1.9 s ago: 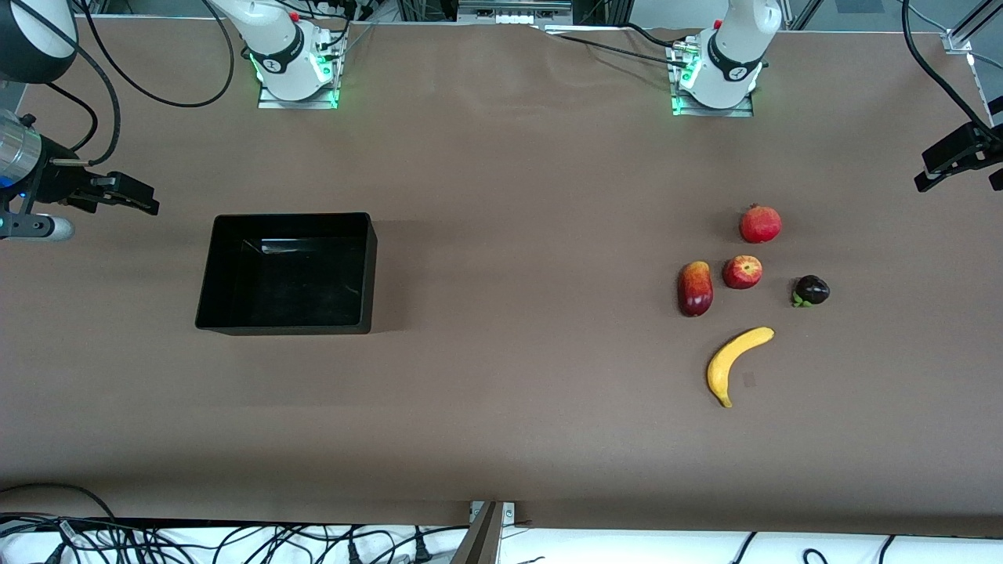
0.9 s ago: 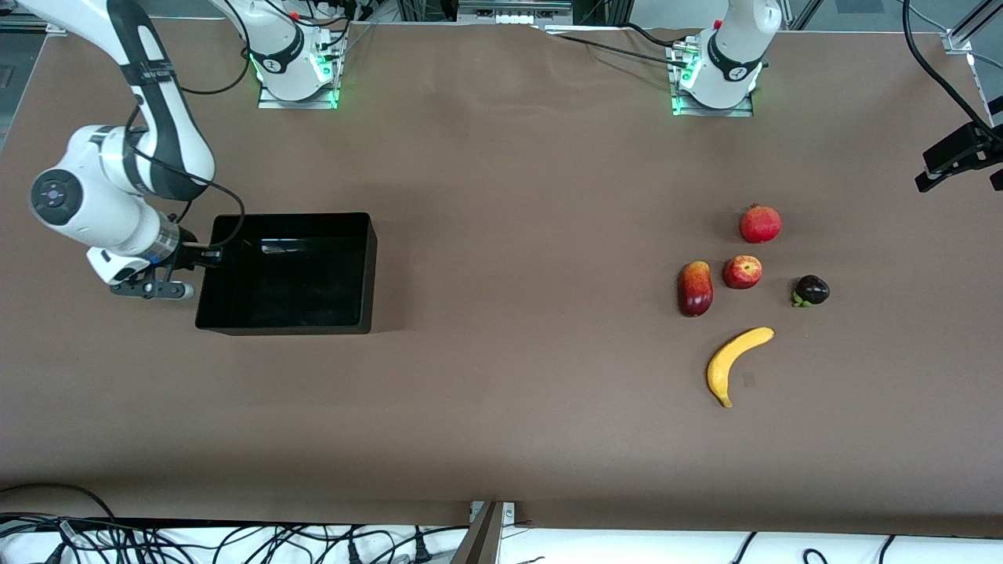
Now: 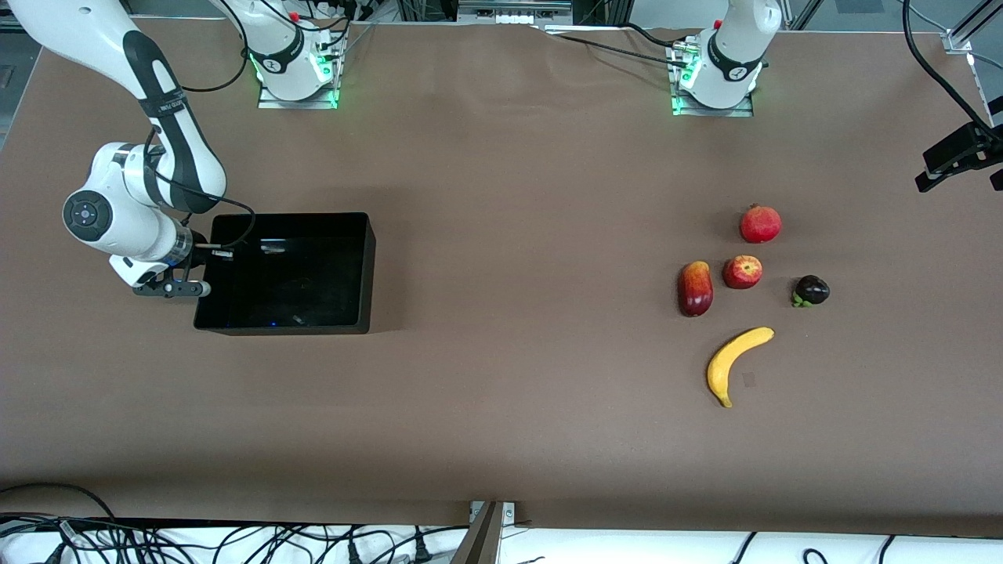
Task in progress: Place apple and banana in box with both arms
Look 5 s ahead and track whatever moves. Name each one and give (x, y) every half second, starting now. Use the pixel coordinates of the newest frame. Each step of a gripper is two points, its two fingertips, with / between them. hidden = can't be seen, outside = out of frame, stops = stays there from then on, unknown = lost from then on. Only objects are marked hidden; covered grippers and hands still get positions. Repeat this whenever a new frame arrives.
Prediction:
black box: (285, 274) (350, 272) (465, 263) (529, 264) (580, 265) stops
robot's left gripper: (921, 186)/(991, 185) (921, 186)/(991, 185) (921, 186)/(991, 185) (912, 191)/(982, 191) (890, 193)/(956, 195) (859, 214)/(917, 215) (791, 278)/(840, 280) (731, 270)/(773, 274) (724, 268)/(765, 279) (721, 265)/(760, 279) (729, 270)/(756, 279)
robot's right gripper: (221, 262)/(226, 263) (250, 260)/(252, 260) (396, 251)/(398, 251) (495, 250)/(496, 250) (494, 254)/(515, 253) (371, 252)/(422, 255) (190, 253)/(244, 256) (128, 227)/(183, 230) (91, 196)/(146, 203) (93, 192)/(149, 198) (85, 194)/(142, 200)

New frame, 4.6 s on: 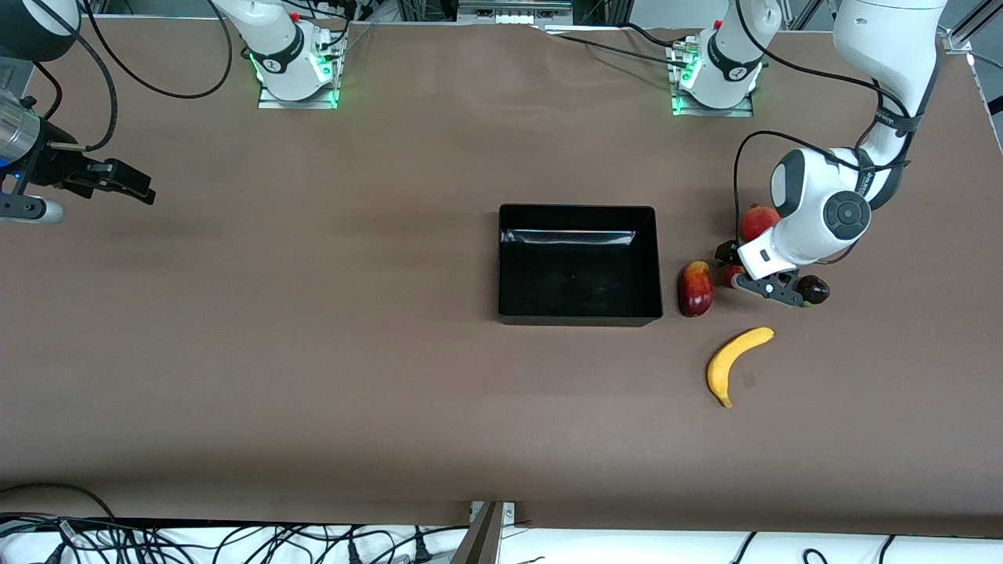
red-yellow apple: (743, 273) (747, 277) hidden hidden hidden (549, 258) stops
robot's left gripper: (721, 265)/(760, 278) (733, 272)/(760, 282) (670, 263)/(702, 275) (545, 250)/(575, 256) (531, 255)/(558, 259) (530, 260)/(572, 266) (673, 297)/(717, 310) (716, 314)/(751, 342) (718, 322)/(749, 351) stops
robot's right gripper: (93, 193)/(149, 199) (82, 194)/(139, 201) (79, 194)/(137, 201) stops

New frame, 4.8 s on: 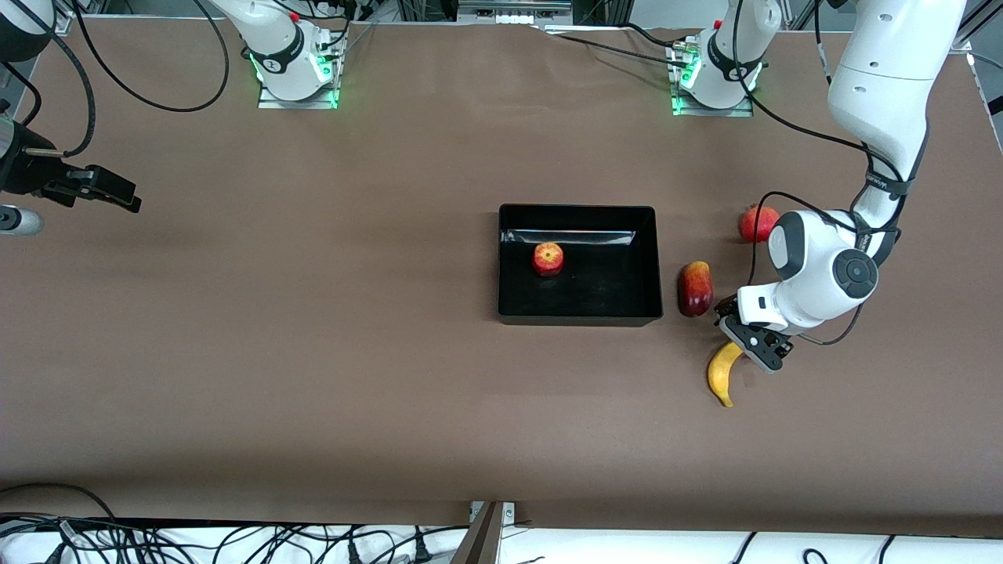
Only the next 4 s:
yellow banana: (732, 360) (731, 358) (683, 327) (634, 292) (608, 273) (599, 275) (597, 266) stops
robot's left gripper: (718, 325)/(749, 356) (721, 334)/(737, 349) (715, 324)/(728, 337) (619, 255)/(632, 266) (609, 242)/(620, 253) (596, 249)/(608, 261) (616, 261)/(650, 288) (733, 231)/(782, 256) (823, 192)/(882, 206)

